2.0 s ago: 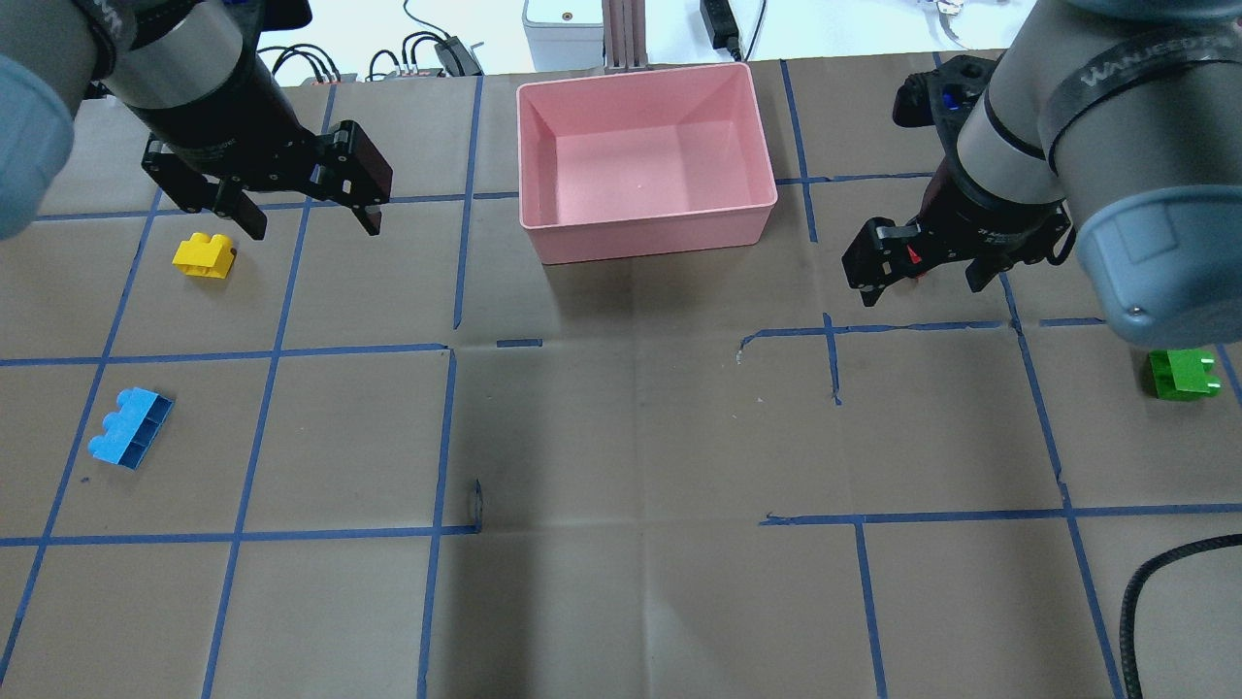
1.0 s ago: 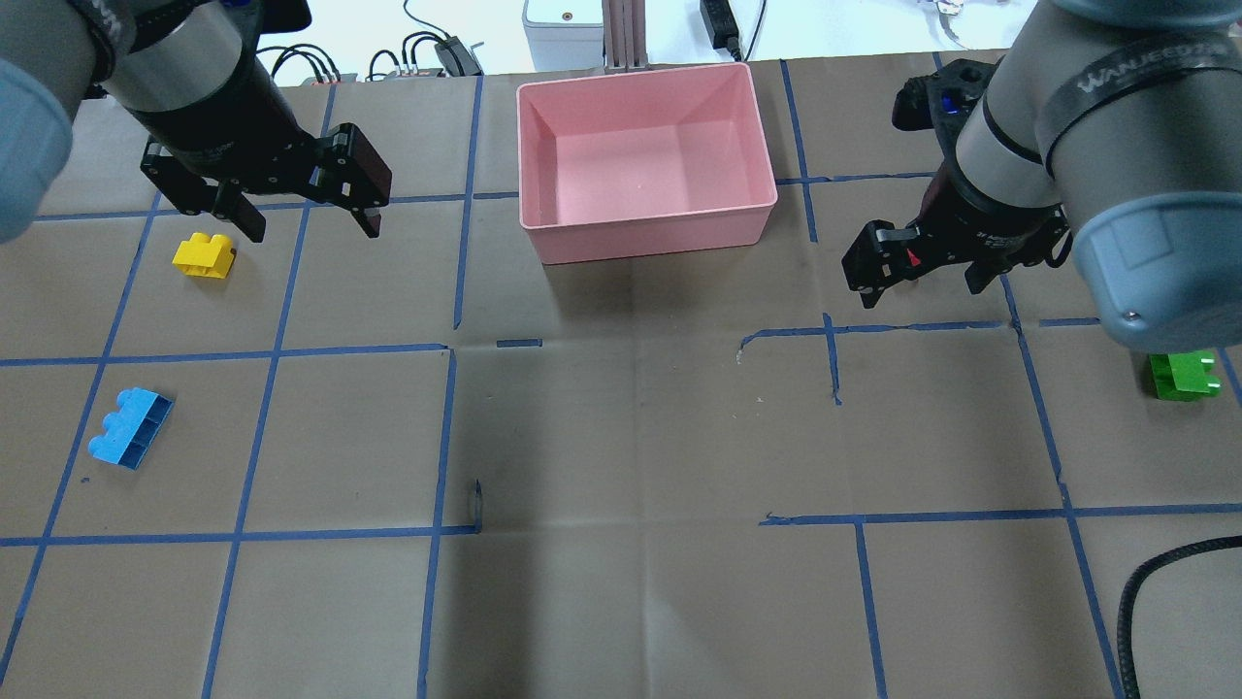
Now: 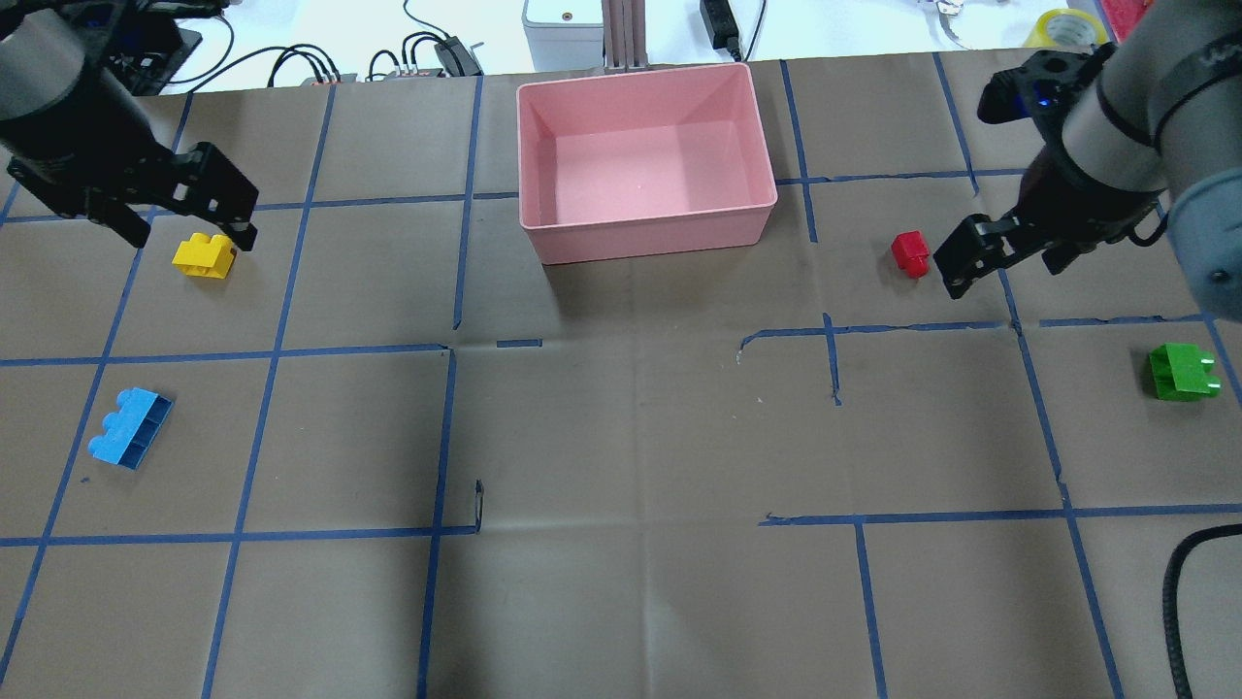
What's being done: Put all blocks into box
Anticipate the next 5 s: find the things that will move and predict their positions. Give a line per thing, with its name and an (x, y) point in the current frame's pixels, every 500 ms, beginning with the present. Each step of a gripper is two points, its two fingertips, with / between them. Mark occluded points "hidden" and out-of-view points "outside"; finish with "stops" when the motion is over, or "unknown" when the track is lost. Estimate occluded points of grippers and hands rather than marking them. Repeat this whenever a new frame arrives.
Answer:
blue block: (130, 427) (130, 427) (130, 427) (130, 427) (130, 427) (130, 427) (129, 425) (117, 416) (58, 314) (45, 251) (184, 195)
green block: (1182, 371) (1182, 371) (1182, 371) (1182, 371) (1182, 371) (1182, 371) (1182, 371) (1182, 371) (1182, 371) (1189, 369) (1062, 295)
robot's left gripper: (152, 243)/(250, 246) outside/(53, 319) outside/(1, 355) (3, 347)/(62, 369) (72, 383)/(122, 404) (105, 406)/(153, 426) (118, 413)/(161, 431) (114, 404)/(147, 418) (49, 303)/(89, 316) (44, 200)/(93, 202) (161, 116)/(214, 112)
robot's right gripper: (938, 290)/(1029, 269) (1113, 274)/(1207, 261) (1167, 299)/outside (1197, 302)/outside (1189, 338)/outside (1153, 371)/(1224, 373) (1146, 376)/(1216, 378) (1150, 373)/(1221, 374) (1156, 376)/(1215, 377) (1182, 367)/(1232, 368) (1186, 307)/(1238, 306)

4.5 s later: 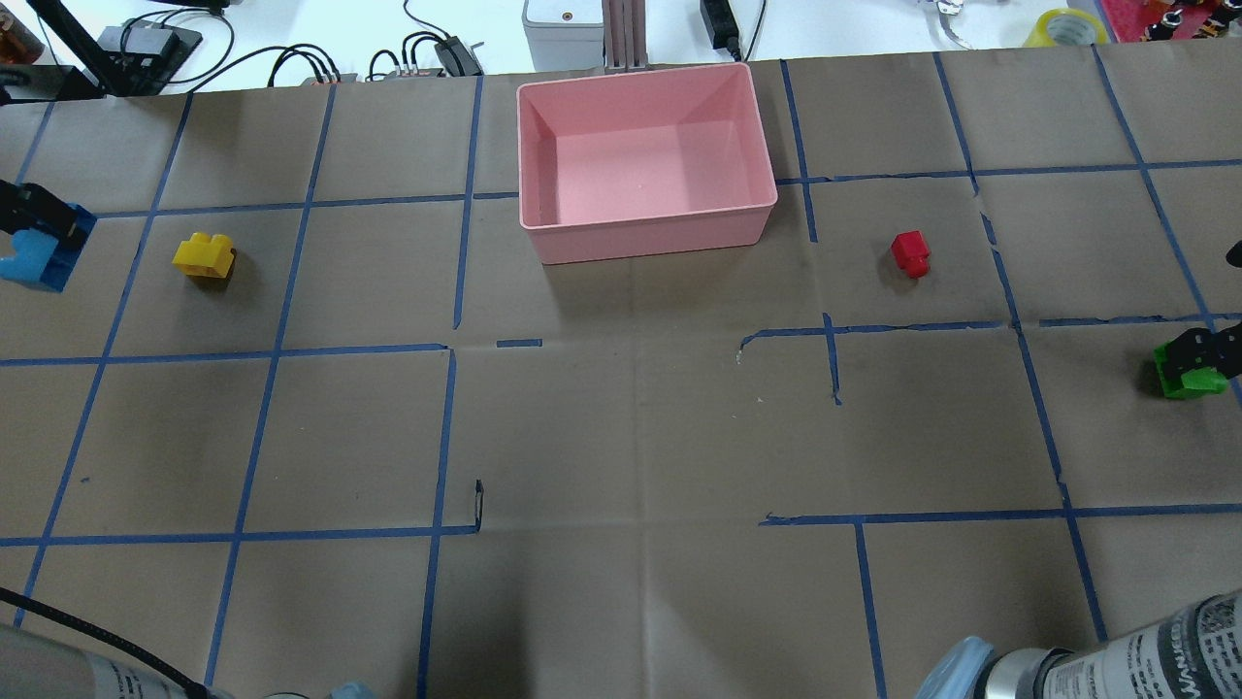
blue block: (45, 247) (195, 191) (346, 135) (497, 79) (543, 106) (592, 173) stops
green block: (1190, 369) (1052, 289) (914, 208) (776, 128) (710, 173) (661, 194) stops
robot's left gripper: (49, 192)/(99, 194) (174, 111)/(227, 106) (367, 66)/(417, 57) (487, 90)/(533, 80) (521, 118)/(563, 106) (534, 121)/(592, 102) (464, 73)/(530, 49) (293, 55)/(372, 38) (119, 103)/(199, 104) (87, 102)/(144, 131) (112, 118)/(120, 172)
robot's right gripper: (1186, 366)/(1236, 366) (1179, 299)/(1231, 297) (949, 189)/(991, 184) (747, 129)/(780, 125) (688, 104)/(721, 97) (693, 77)/(742, 64) (827, 101)/(886, 81) (951, 165)/(1017, 151) (929, 229)/(986, 217) (901, 251)/(956, 237) (886, 255)/(939, 242)

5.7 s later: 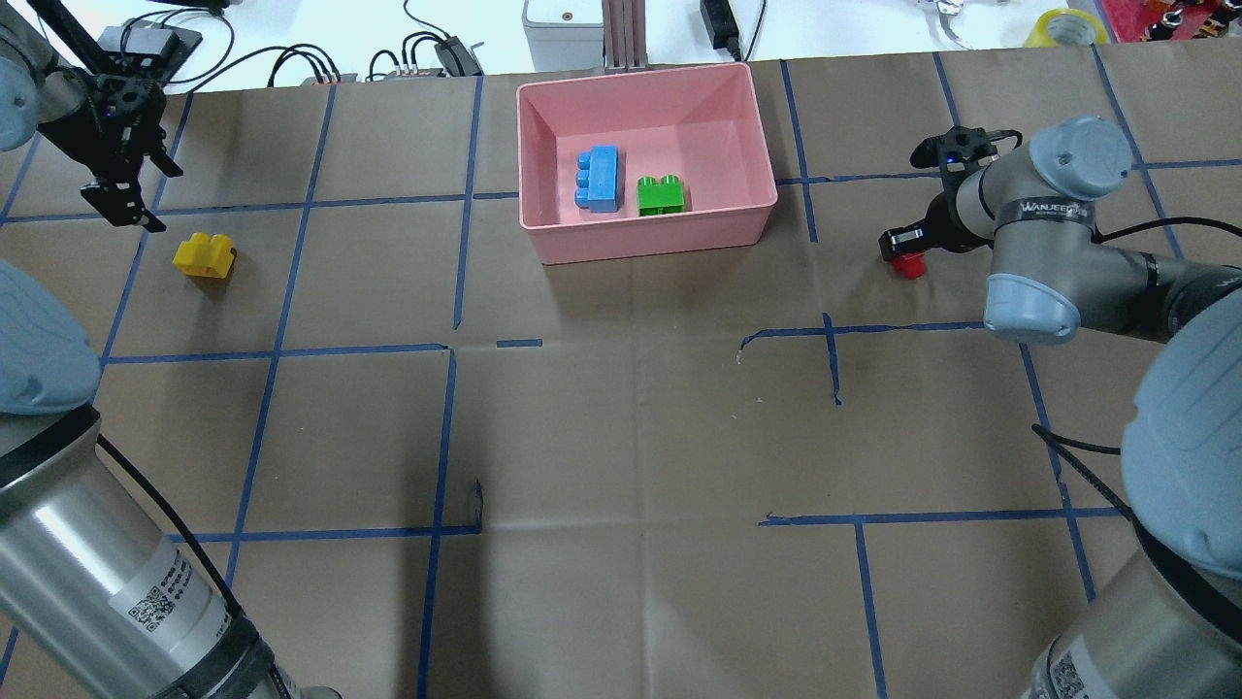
red block: (906, 254) (927, 239) (939, 168) (814, 103) (601, 69) (557, 152) (554, 159) stops
yellow block: (204, 254) (204, 254) (204, 254) (204, 254) (206, 256) (187, 230) (202, 181) (219, 130) (283, 96) (474, 105) (560, 126)
robot's left gripper: (172, 180)/(157, 230) (204, 213)/(189, 262) (201, 235)/(186, 284) (212, 241)/(197, 289) (211, 242)/(199, 282) (192, 220)/(183, 255) (147, 145)/(153, 183) (205, 89)/(234, 117) (336, 65)/(382, 70) (485, 99)/(532, 89) (554, 143)/(595, 132)
robot's right gripper: (883, 255)/(916, 248) (905, 241)/(927, 235) (918, 159)/(944, 155) (737, 83)/(765, 82) (583, 61)/(607, 59) (549, 53)/(604, 47) (607, 45)/(675, 39) (744, 51)/(829, 41) (816, 149)/(916, 131) (851, 258)/(960, 237) (868, 320)/(980, 298)

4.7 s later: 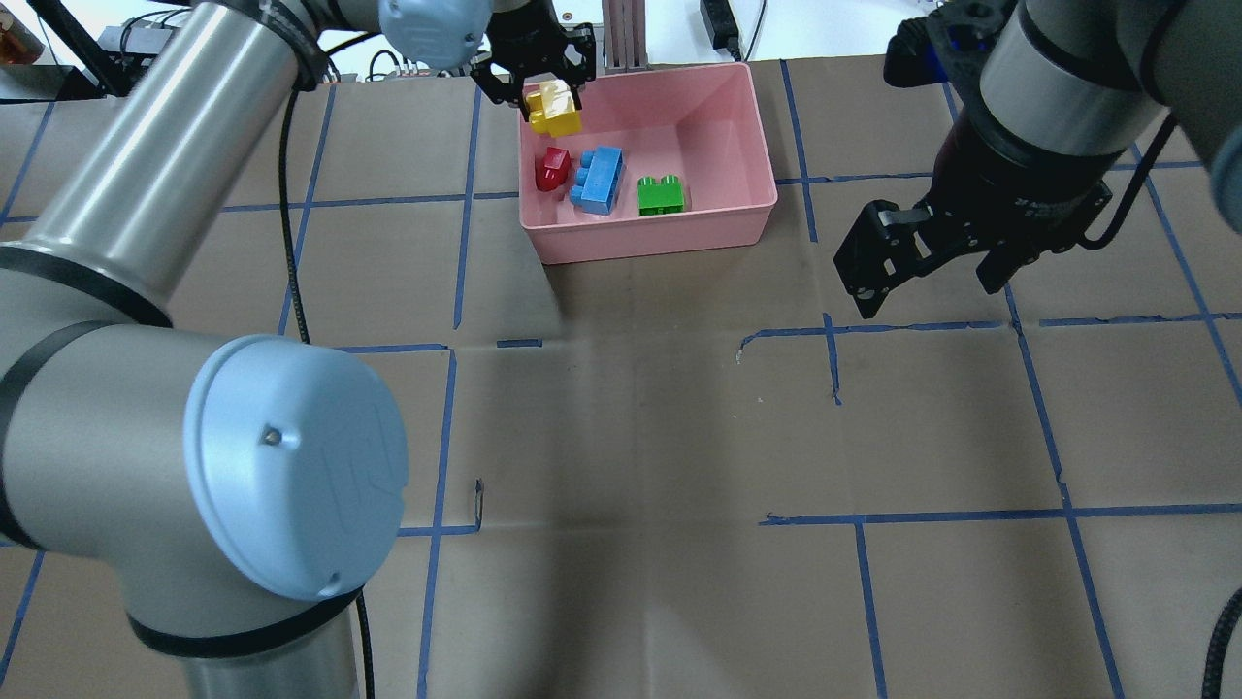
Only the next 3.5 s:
yellow block: (553, 109) (565, 139) (569, 161) stops
robot's left gripper: (528, 116)/(572, 105) (555, 150)/(598, 139) (536, 120)/(601, 103) (461, 107)/(536, 93) (357, 175)/(443, 170) (300, 211)/(395, 207) stops

